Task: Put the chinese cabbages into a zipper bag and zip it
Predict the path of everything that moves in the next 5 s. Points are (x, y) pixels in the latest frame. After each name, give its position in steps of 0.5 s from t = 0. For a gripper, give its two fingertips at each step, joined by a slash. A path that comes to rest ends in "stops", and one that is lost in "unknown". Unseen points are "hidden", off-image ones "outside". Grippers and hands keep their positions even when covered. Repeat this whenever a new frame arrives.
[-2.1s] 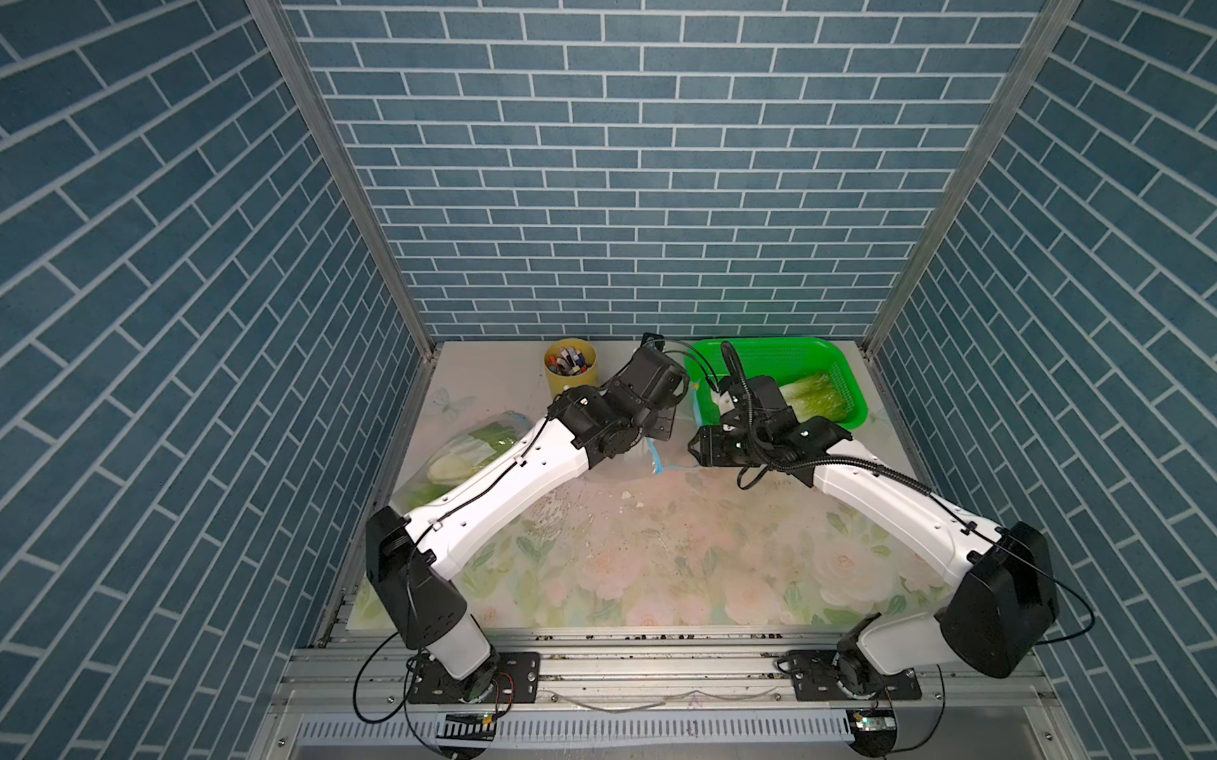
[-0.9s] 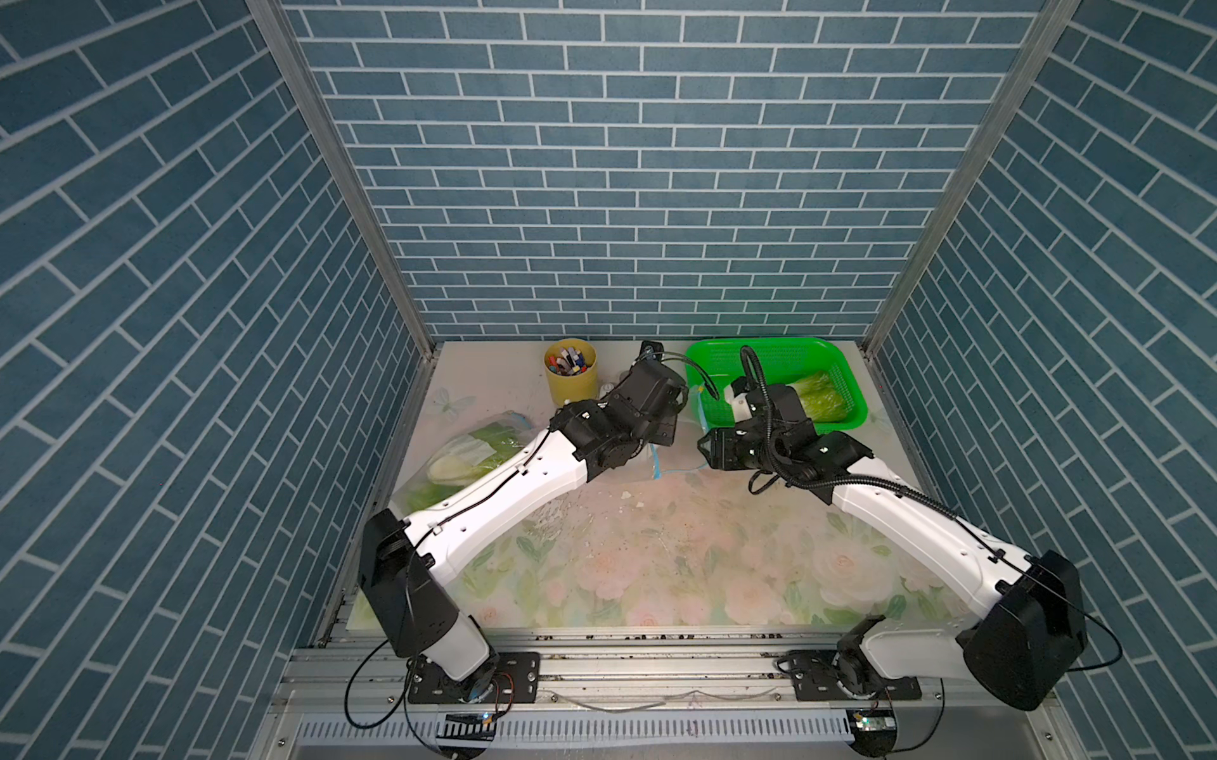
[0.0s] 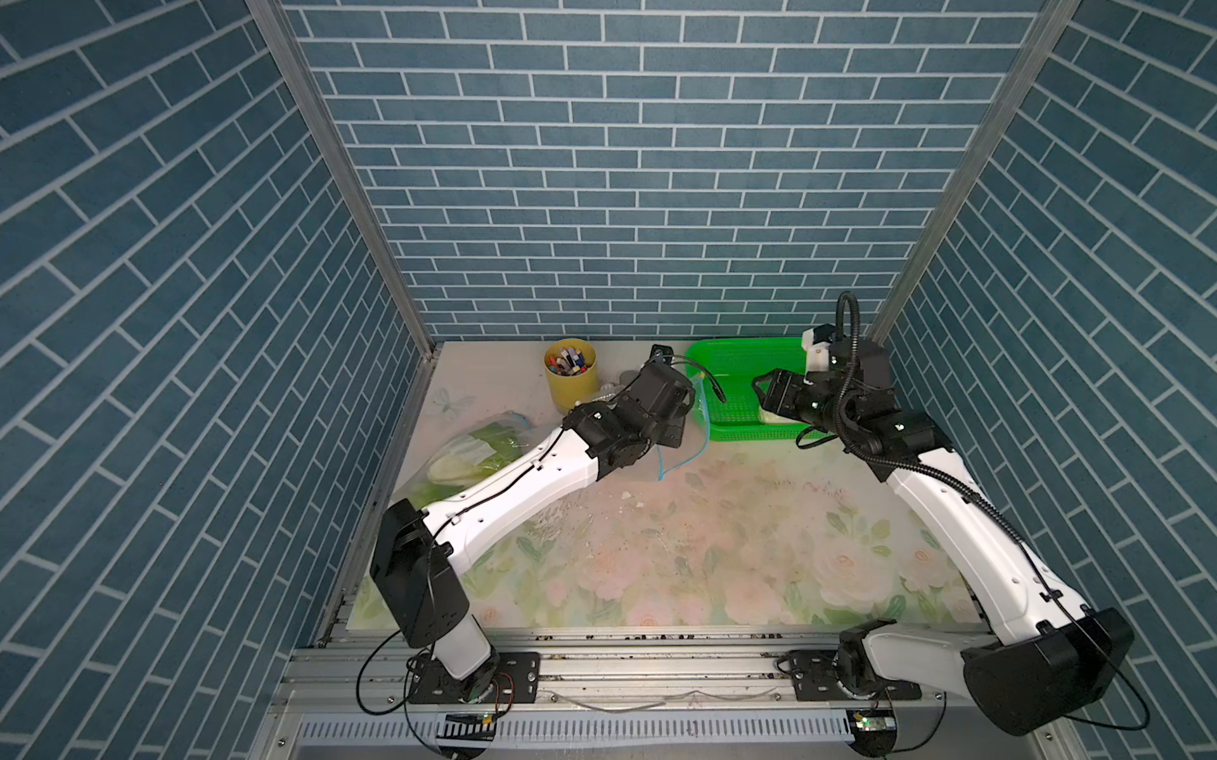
chinese cabbage: (804, 399) (804, 399) (804, 399) (801, 401) (784, 395) (769, 396) (754, 398) (740, 399) (740, 399) (740, 399) (751, 383)
robot's right gripper: (754, 381)/(782, 390) (816, 378)/(843, 397) (830, 371)/(856, 391) (799, 383)/(823, 402) (789, 372)/(815, 391) (802, 369)/(828, 387) (776, 380)/(801, 397) (771, 374)/(797, 390) (746, 386)/(765, 400) (749, 386)/(750, 387) (765, 361)/(766, 362)

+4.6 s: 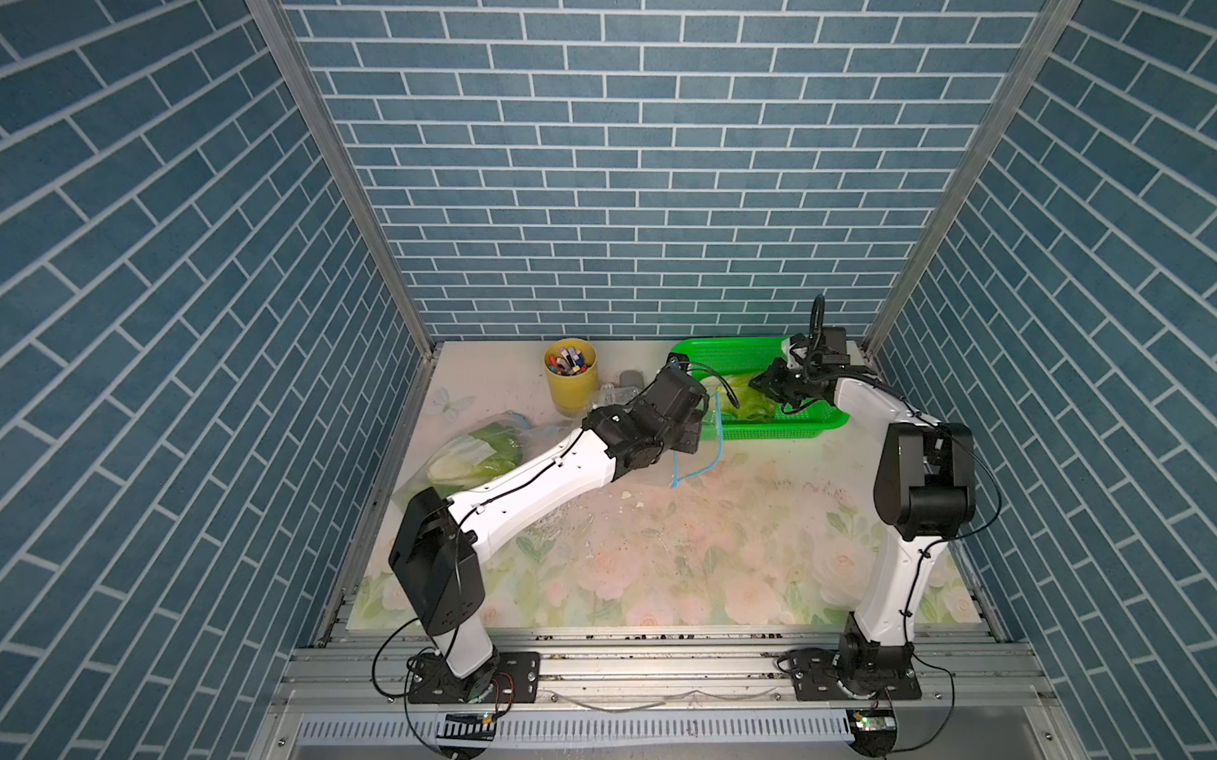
chinese cabbage: (740, 399) (753, 379) (767, 381) (764, 404) (749, 426) (737, 431) (721, 435) (709, 435) stops
robot's right gripper: (751, 383)/(752, 384) (765, 359)/(766, 360) (789, 371)/(791, 372) (777, 395)/(778, 395) (764, 416)/(766, 417) (748, 428)/(749, 428) (722, 427)/(724, 427) (707, 420)/(710, 420) (696, 424)/(705, 425) (707, 425)/(719, 424) (753, 443)/(770, 447)

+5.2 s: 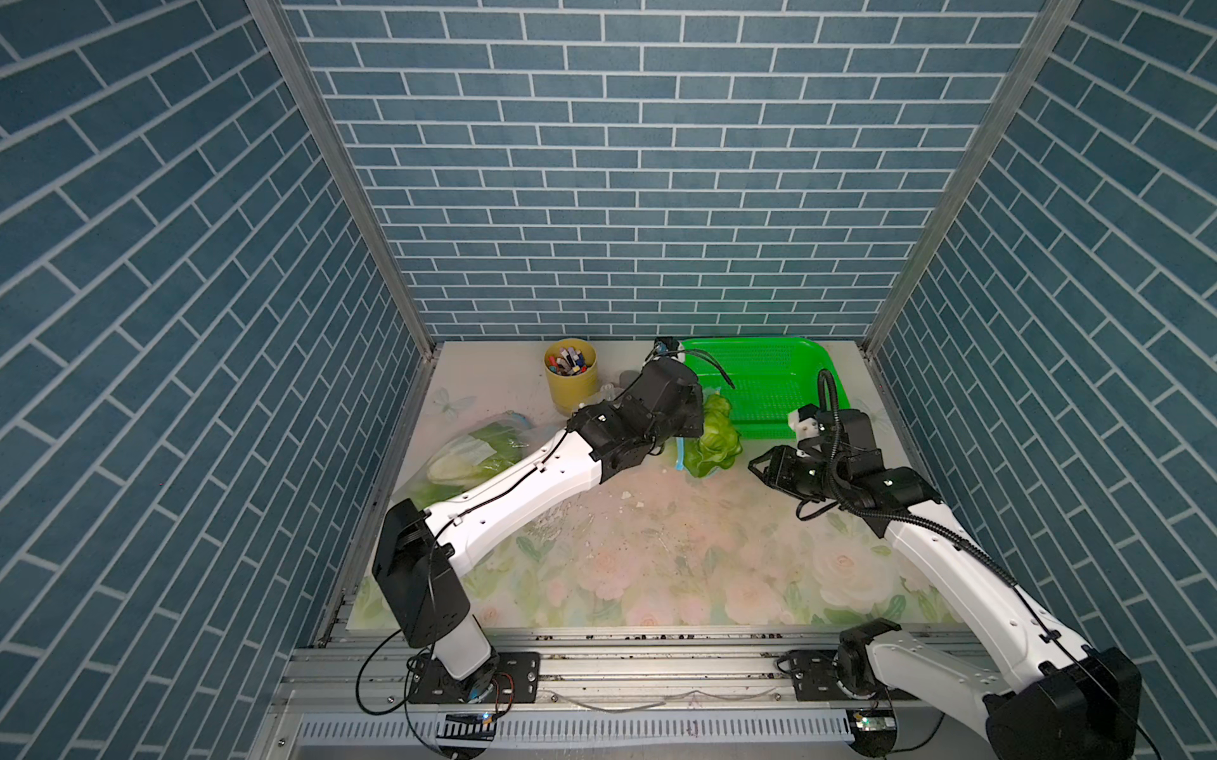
chinese cabbage: (700, 435) (700, 435) (704, 435) (704, 432) (700, 425) (695, 432) (687, 456) stops
clear zipper bag with blue strip: (652, 422) (652, 422) (656, 422) (663, 423) (685, 429) stops
robot's left gripper: (692, 401)/(692, 401) (692, 402)/(692, 402) (695, 402)/(695, 402) (689, 403)/(689, 403) (671, 392)/(671, 392) (670, 387)/(670, 387) (674, 385)/(674, 385) (669, 395)/(669, 395) (671, 392)/(671, 392) (677, 391)/(677, 391) (681, 392)/(681, 392)
robot's right gripper: (750, 465)/(763, 471) (724, 457)/(732, 464) (719, 455)/(722, 458) (725, 449)/(725, 449) (732, 420)/(733, 420) (725, 412)/(725, 412) (714, 394)/(714, 394) (704, 403)/(719, 403) (716, 441)/(740, 434) (683, 482)/(710, 468) (682, 462)/(700, 454)

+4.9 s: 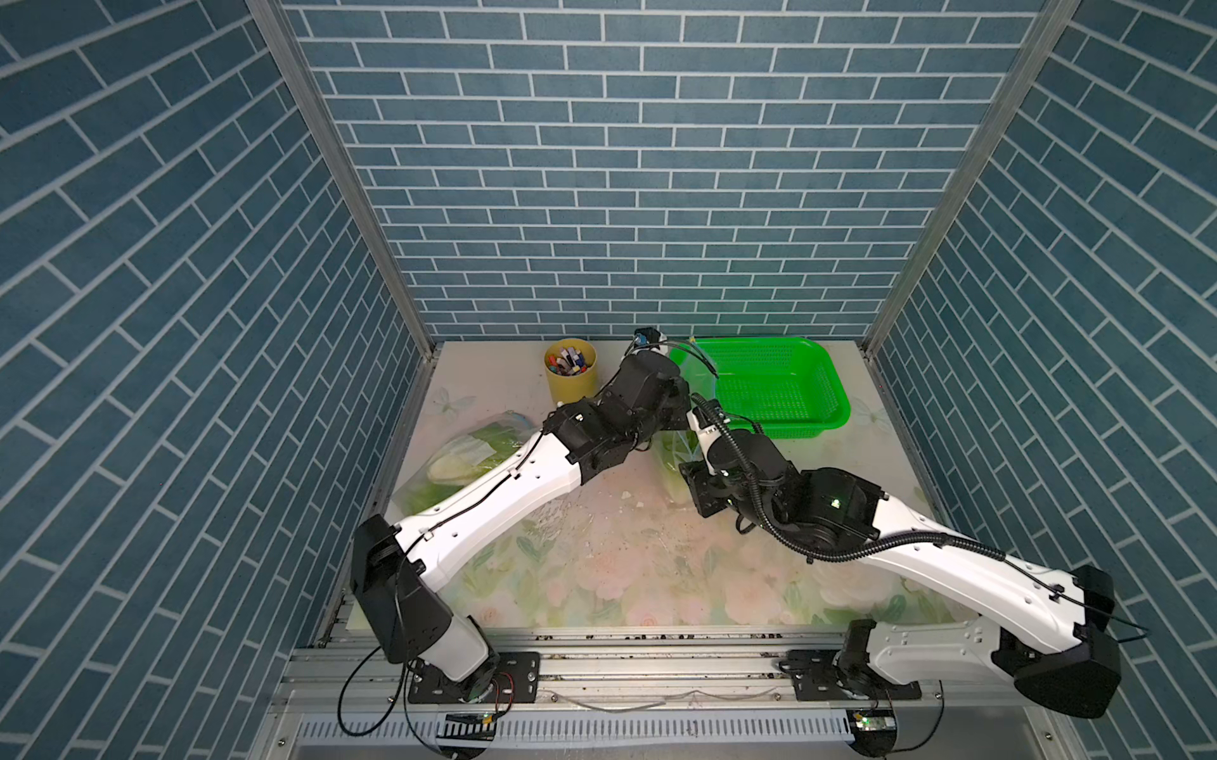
chinese cabbage: (685, 460) (683, 460) (676, 481) (673, 486) (675, 473) (675, 473) (676, 472) (677, 470) (671, 469) (663, 470) (660, 471)
clear zipper bag with blue strip: (685, 429) (683, 429) (671, 451) (666, 458) (669, 448) (669, 447) (671, 444) (676, 437) (674, 436) (673, 440) (681, 452)
robot's left gripper: (680, 392)/(680, 392) (680, 389)/(680, 389) (640, 383)/(663, 383) (554, 394)/(581, 399) (569, 439)/(593, 450) (586, 416)/(606, 430) (602, 400)/(617, 413) (622, 399)/(627, 404) (631, 405)/(631, 405) (634, 406)/(634, 406) (638, 418)/(638, 418)
robot's right gripper: (680, 467)/(703, 457) (692, 448)/(692, 448) (695, 426)/(695, 426) (712, 413)/(712, 413) (724, 418)/(724, 417) (723, 417)/(723, 417) (722, 415)/(722, 414) (723, 413)/(723, 413) (723, 414)/(723, 414) (724, 413)/(736, 399) (677, 405)/(686, 390)

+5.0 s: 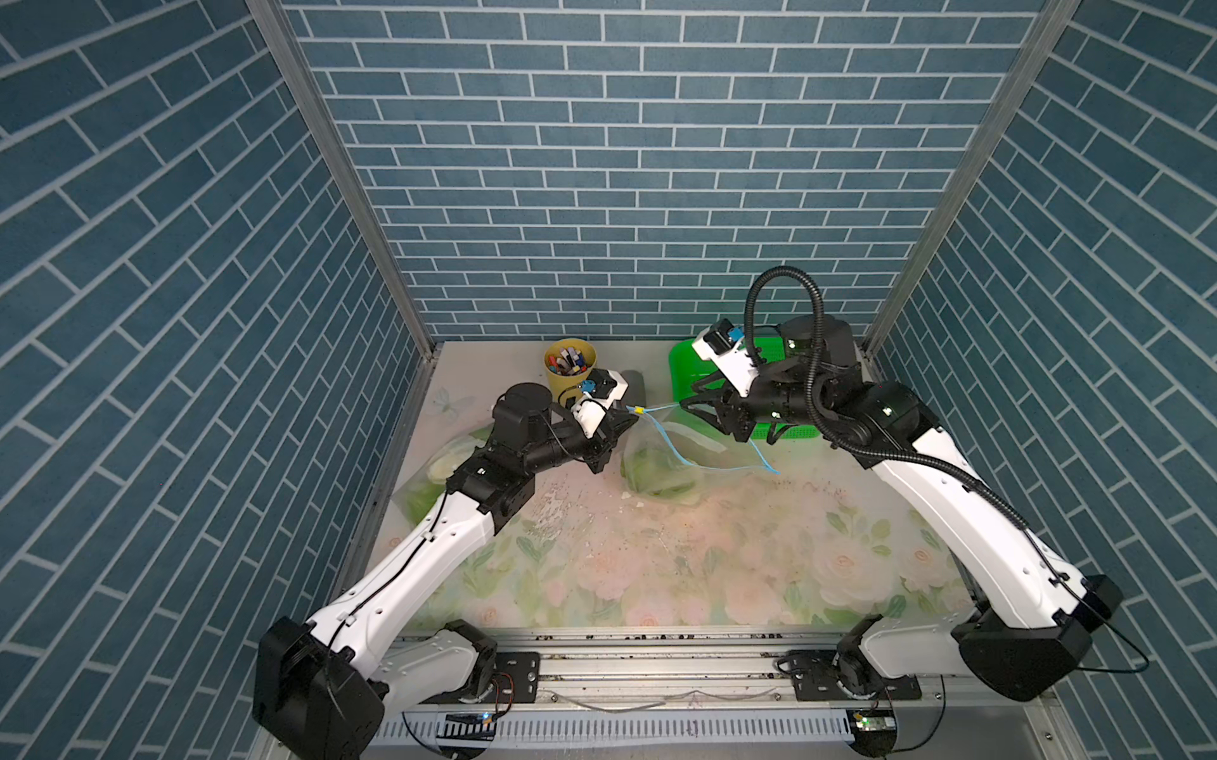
chinese cabbage: (660, 471) (659, 470) (658, 469) (660, 469) (660, 475) (658, 477) (658, 477) (656, 479) (635, 486) (621, 488) (611, 481)
clear zipper bag with blue strip: (681, 452) (682, 453) (683, 454) (685, 450) (686, 453) (687, 456) (687, 454) (685, 454) (669, 458) (653, 458) (637, 453)
robot's left gripper: (638, 417)/(638, 417) (636, 418)/(636, 418) (635, 417)/(635, 417) (635, 416)/(635, 416) (630, 418)/(636, 427) (642, 420)/(648, 432) (650, 424)/(650, 425) (648, 422)/(648, 422) (640, 421)/(640, 421) (623, 410)/(623, 410) (600, 402)/(600, 402)
robot's right gripper: (681, 404)/(691, 389) (643, 416)/(649, 402) (636, 415)/(639, 407) (632, 414)/(633, 410) (635, 415)/(636, 411) (635, 421)/(636, 418) (642, 418)/(643, 414) (647, 419)/(648, 415) (660, 419)/(661, 415) (673, 421)/(675, 417) (685, 426)/(686, 423)

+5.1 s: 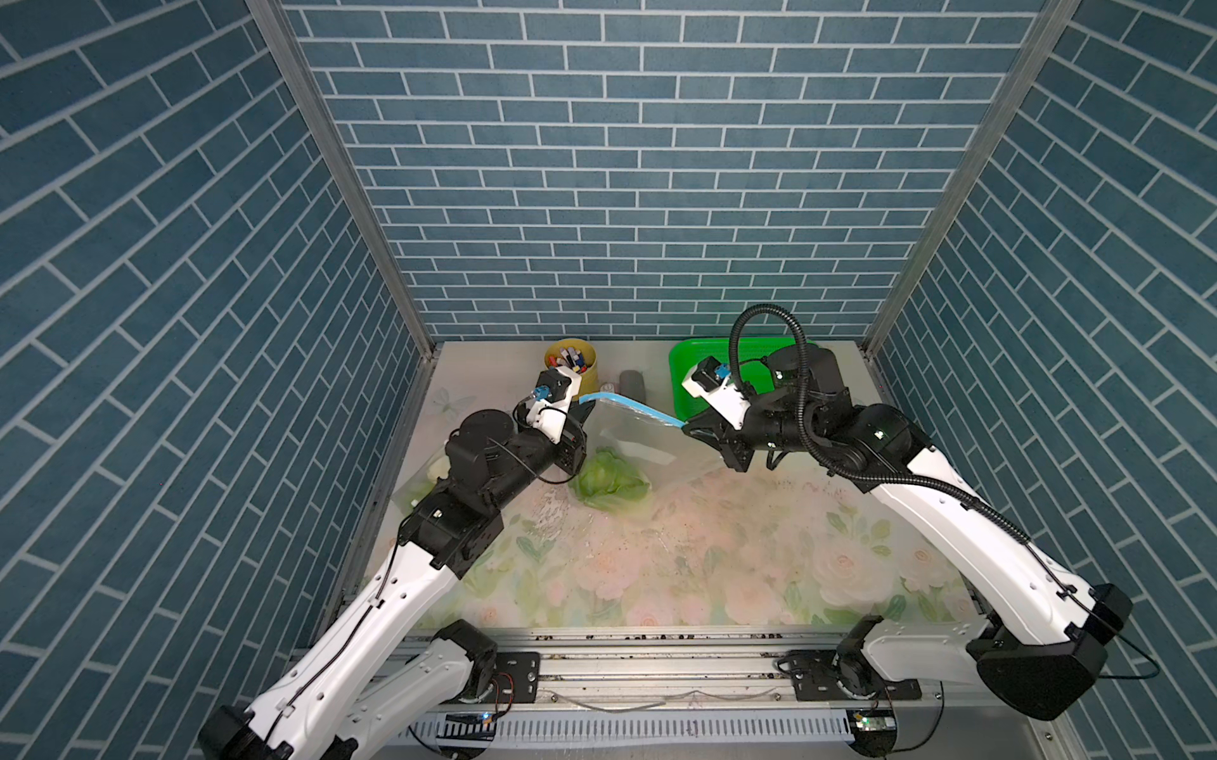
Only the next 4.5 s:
chinese cabbage: (608, 479) (597, 479) (592, 480) (581, 475) (603, 491) (652, 503) stops
clear zipper bag with blue strip: (633, 452) (621, 451) (612, 451) (605, 448) (646, 466) (694, 488) stops
robot's left gripper: (593, 400)/(593, 400) (564, 397)/(564, 397) (557, 396)/(557, 396) (551, 370)/(551, 370) (665, 400)/(665, 400) (714, 429)/(728, 435) (650, 384)/(697, 402) (465, 417)/(517, 407) (448, 466)/(496, 455) (461, 455)/(508, 449)
robot's right gripper: (686, 428)/(688, 425) (695, 432)/(697, 429) (699, 436)/(701, 433) (667, 455)/(669, 451) (740, 473)/(743, 472) (783, 503)/(789, 504) (773, 450)/(822, 455) (850, 446)/(899, 469) (847, 458)/(894, 477) (821, 455)/(867, 467)

